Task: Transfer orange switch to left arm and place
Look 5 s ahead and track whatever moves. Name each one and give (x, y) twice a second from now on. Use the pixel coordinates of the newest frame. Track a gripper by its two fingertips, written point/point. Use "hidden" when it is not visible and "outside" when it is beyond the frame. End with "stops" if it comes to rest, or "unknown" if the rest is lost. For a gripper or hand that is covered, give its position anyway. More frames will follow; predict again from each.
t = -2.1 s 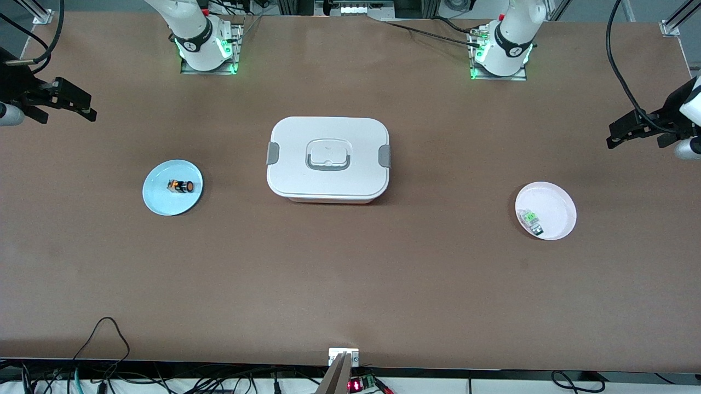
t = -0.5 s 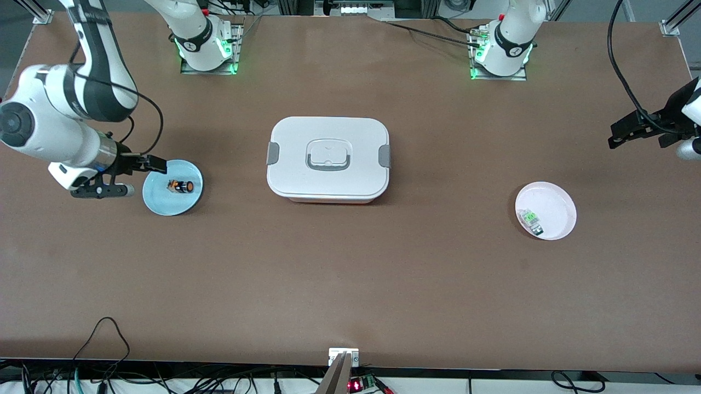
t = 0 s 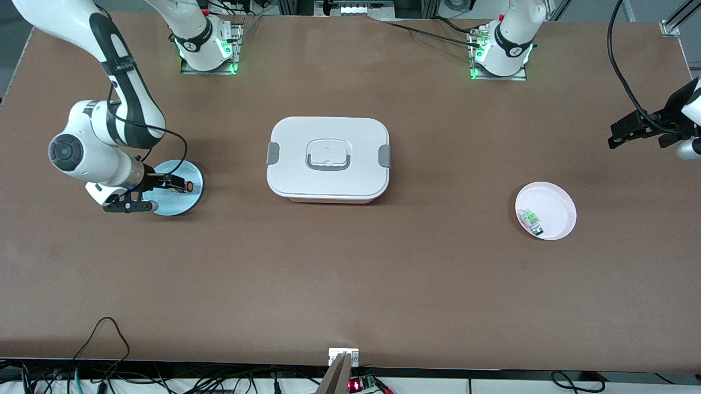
orange and black switch: (181, 186) (181, 186) (181, 186) (181, 186) (186, 184) (208, 177) (251, 172) (303, 150) (361, 134) (402, 125) (408, 118)
robot's left gripper: (611, 144)/(658, 144) (612, 144)/(658, 144) (612, 144)/(658, 144) (612, 144)/(658, 144) (612, 144)/(658, 144) (613, 145)/(660, 144) (610, 146)/(656, 146) (610, 147)/(656, 147) (600, 145)/(643, 147) (549, 133)/(578, 144) (506, 129)/(512, 137)
robot's right gripper: (152, 188)/(181, 187) (160, 186)/(187, 186) (163, 186)/(190, 185) (168, 187)/(189, 186) (172, 191)/(194, 186) (195, 189)/(218, 178) (240, 182)/(263, 166) (294, 163)/(316, 141) (358, 150)/(380, 126) (395, 139)/(417, 114) (397, 138)/(419, 113)

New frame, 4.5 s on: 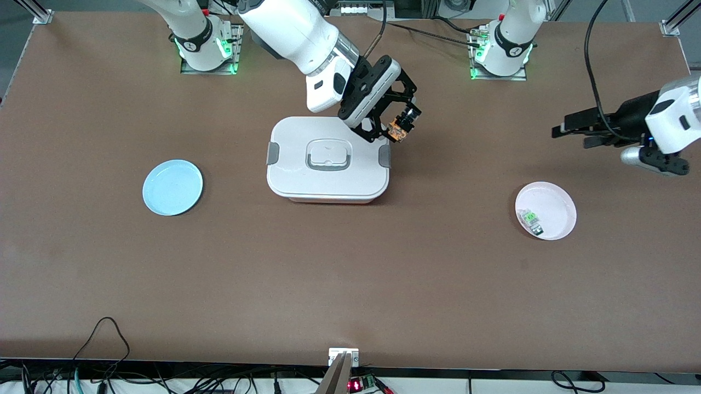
orange and black switch: (402, 125) (407, 119) (413, 113) (418, 106) (436, 90) (436, 92) (436, 92) (436, 92) (437, 93) (450, 99) (463, 106)
robot's left gripper: (552, 134)/(581, 144) (507, 128)/(514, 138) (492, 133)/(484, 135) (458, 131)/(452, 131) (445, 130)/(440, 130) (439, 118)/(436, 114) (436, 108)/(433, 104) (430, 96)/(429, 93) (428, 92)/(428, 90) (430, 92)/(430, 90) (456, 106)/(454, 104)
robot's right gripper: (395, 140)/(417, 114) (396, 138)/(419, 113) (406, 128)/(427, 102) (410, 123)/(431, 96) (430, 106)/(451, 78) (431, 106)/(451, 78) (431, 106)/(452, 78) (431, 106)/(452, 78) (431, 106)/(452, 79) (433, 106)/(454, 78) (428, 110)/(456, 74)

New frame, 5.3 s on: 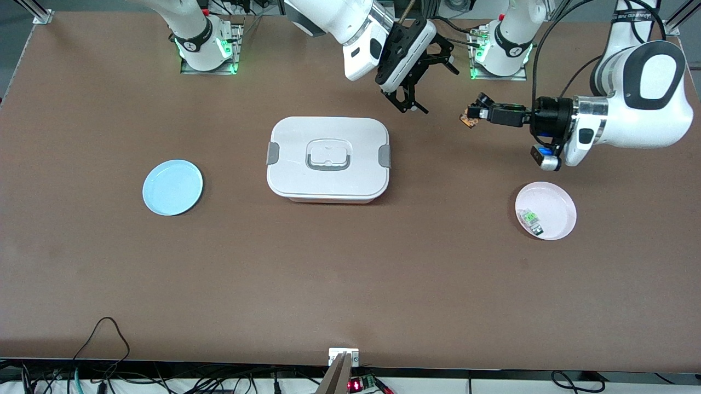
orange and black switch: (474, 112) (507, 132) (552, 166) (554, 180) (556, 194) (559, 208) stops
robot's left gripper: (469, 113)/(469, 111) (498, 134)/(503, 133) (542, 166)/(551, 166) (568, 203)/(579, 204) (560, 215)/(571, 215) (553, 214)/(570, 215) (554, 207)/(583, 209) (600, 179)/(638, 183) (619, 142)/(663, 148) (611, 138)/(657, 146) (612, 139)/(658, 145)
robot's right gripper: (426, 111)/(454, 75) (349, 164)/(380, 139) (245, 188)/(277, 171) (162, 181)/(199, 171) (108, 161)/(149, 155) (66, 129)/(109, 127) (53, 121)/(97, 121) (43, 125)/(89, 125) (46, 142)/(92, 141) stops

